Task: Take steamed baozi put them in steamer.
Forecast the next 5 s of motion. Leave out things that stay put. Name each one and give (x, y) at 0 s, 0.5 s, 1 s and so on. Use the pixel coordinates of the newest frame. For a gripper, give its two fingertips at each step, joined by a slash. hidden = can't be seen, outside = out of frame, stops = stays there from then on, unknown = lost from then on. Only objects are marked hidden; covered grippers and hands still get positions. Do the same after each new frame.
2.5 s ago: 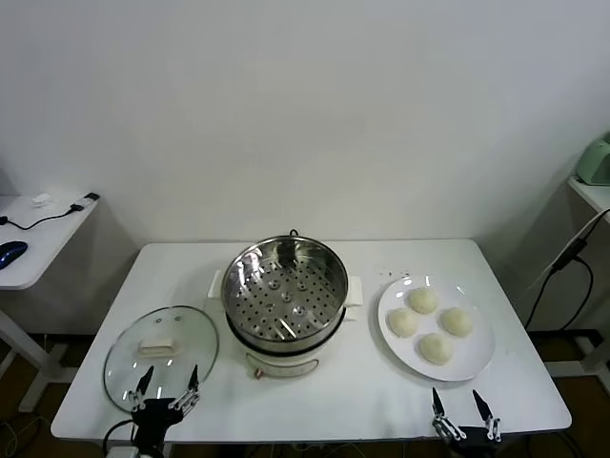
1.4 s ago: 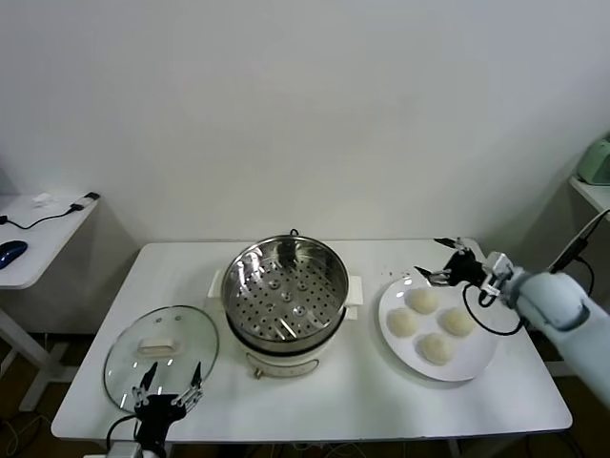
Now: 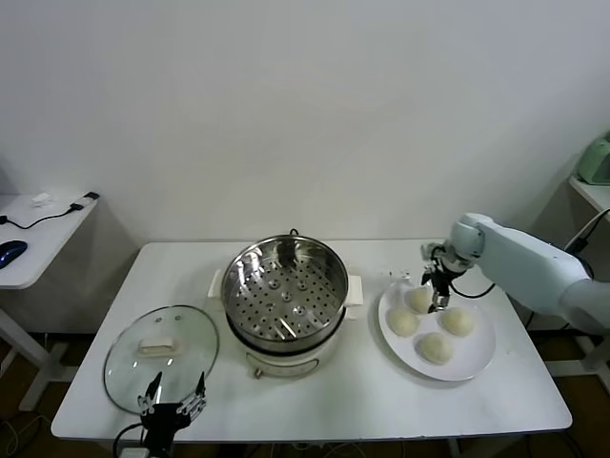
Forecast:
white steamed bun: (423, 300) (423, 292) (384, 246) (324, 241) (296, 261) (289, 267) stops
robot's left gripper: (159, 372)/(201, 371) (158, 373)/(200, 372) (160, 372)/(202, 371) (164, 372)/(206, 372) (164, 376)/(206, 376) (163, 374)/(205, 374) (163, 373)/(205, 374) (167, 373)/(209, 374) (167, 372)/(209, 373) (166, 378)/(208, 379) (165, 381)/(207, 382)
robot's right gripper: (426, 286)/(432, 314) (426, 290)/(429, 310) (391, 227)/(400, 247) (301, 242)/(326, 257) (287, 260)/(312, 265) (280, 266)/(304, 270) (277, 259)/(311, 265) (337, 225)/(372, 241) (413, 262)/(432, 294) (416, 298)/(426, 330) (408, 306)/(413, 337)

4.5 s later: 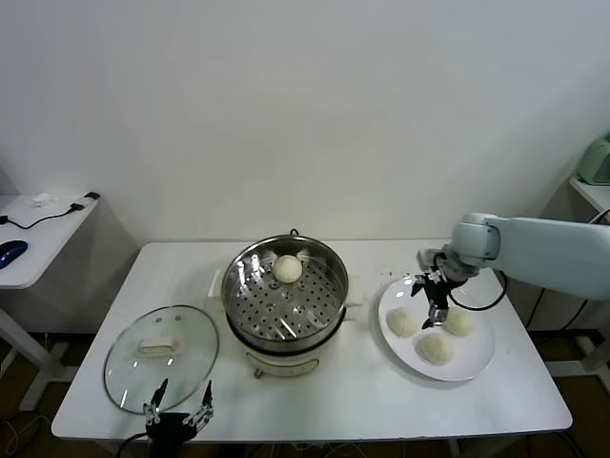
white steamed bun: (402, 322) (402, 322) (405, 311) (387, 294) (332, 293) (277, 292) (254, 292) stops
robot's left gripper: (166, 378)/(208, 379) (165, 381)/(207, 382) (167, 380)/(209, 381) (171, 374)/(214, 375) (176, 368)/(218, 371) (176, 366)/(218, 369) (174, 366)/(216, 369) (172, 365)/(215, 367) (166, 362)/(209, 363) (164, 367)/(207, 367) (163, 370)/(206, 370)
robot's right gripper: (416, 298)/(426, 330) (408, 306)/(413, 337) (409, 311)/(413, 334) (399, 251)/(405, 275) (303, 230)/(309, 256) (264, 270)/(268, 296) (255, 277)/(260, 306) (281, 253)/(291, 286) (405, 260)/(418, 294) (443, 317)/(455, 352) (441, 331)/(450, 365)

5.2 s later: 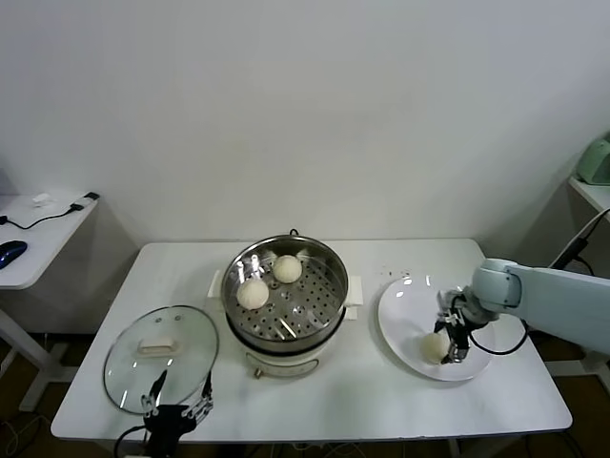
white steamed bun: (437, 347) (430, 314) (373, 266) (314, 284) (290, 318) (284, 324) stops
robot's right gripper: (439, 334)/(446, 365) (436, 318)/(443, 344) (377, 230)/(392, 255) (300, 281)/(331, 294) (280, 317)/(310, 322) (267, 320)/(305, 325) (299, 266)/(337, 278) (426, 244)/(449, 273) (465, 290)/(478, 322) (462, 307)/(472, 338) (459, 309)/(466, 335)

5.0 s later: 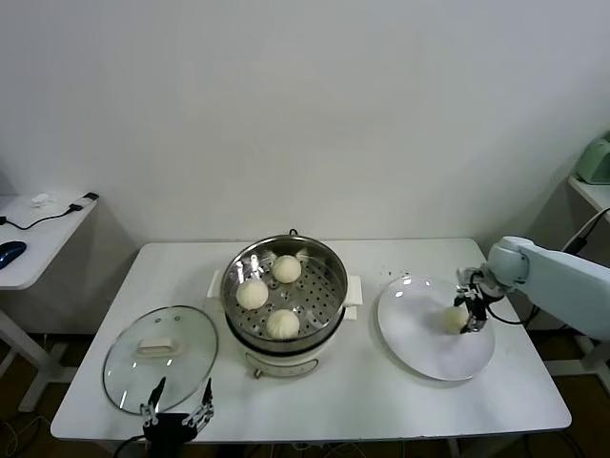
white steamed bun: (457, 320) (426, 263) (385, 274) (344, 285) (317, 295) stops
robot's left gripper: (163, 377)/(207, 377) (164, 372)/(209, 373) (166, 365)/(211, 366) (165, 365)/(210, 367) (167, 367)/(211, 368) (166, 367)/(210, 368) (164, 362)/(208, 362) (153, 351)/(198, 350) (141, 346)/(186, 344) (111, 340)/(159, 343) (109, 345)/(139, 359)
robot's right gripper: (459, 309)/(466, 335) (432, 261)/(438, 286) (346, 236)/(352, 264) (325, 269)/(331, 297) (321, 282)/(327, 312) (313, 268)/(319, 301) (311, 189)/(301, 222) (400, 172)/(373, 195) (456, 234)/(421, 242) (460, 317)/(423, 318) (453, 349)/(416, 349)

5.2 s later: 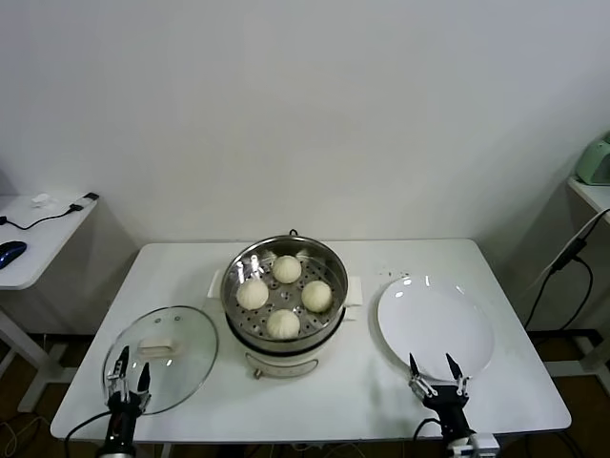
glass lid with white handle: (161, 359) (161, 359) (161, 359) (161, 359) (154, 354) (132, 315) (159, 290) (213, 282) (257, 285) (284, 287) (285, 289)
robot's left gripper: (121, 347)/(143, 362) (139, 337)/(153, 354) (141, 327)/(153, 344) (147, 333)/(152, 341) (147, 333)/(148, 335) (114, 302)/(116, 303) (119, 256)/(121, 258) (198, 249)/(199, 251) (257, 253)/(258, 255) (273, 254)/(274, 257) (277, 258)/(278, 261)
robot's right gripper: (451, 353)/(414, 352) (448, 359)/(411, 358) (446, 357)/(408, 357) (441, 356)/(403, 355) (441, 355)/(403, 355) (444, 353)/(406, 353) (446, 350)/(407, 351) (447, 351)/(408, 352) (454, 356)/(415, 356) (463, 359)/(423, 357) (466, 359)/(426, 356)

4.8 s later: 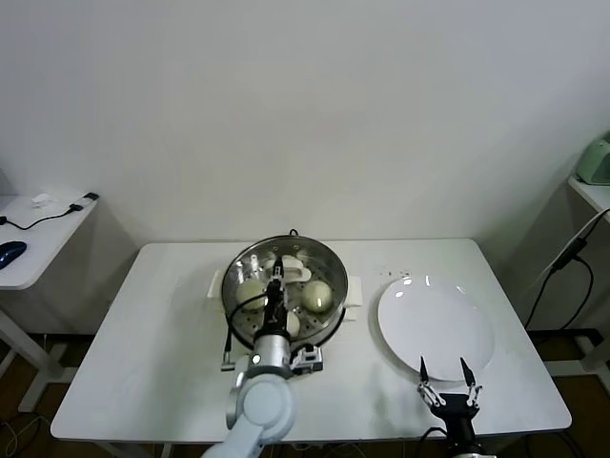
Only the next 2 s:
robot's left gripper: (276, 257)/(276, 260) (282, 257)/(283, 264) (272, 251)/(280, 275) (206, 239)/(243, 260) (151, 296)/(194, 302)
robot's right gripper: (465, 359)/(425, 357) (465, 358)/(424, 356) (457, 358)/(418, 357) (455, 355)/(414, 355) (455, 349)/(415, 349)

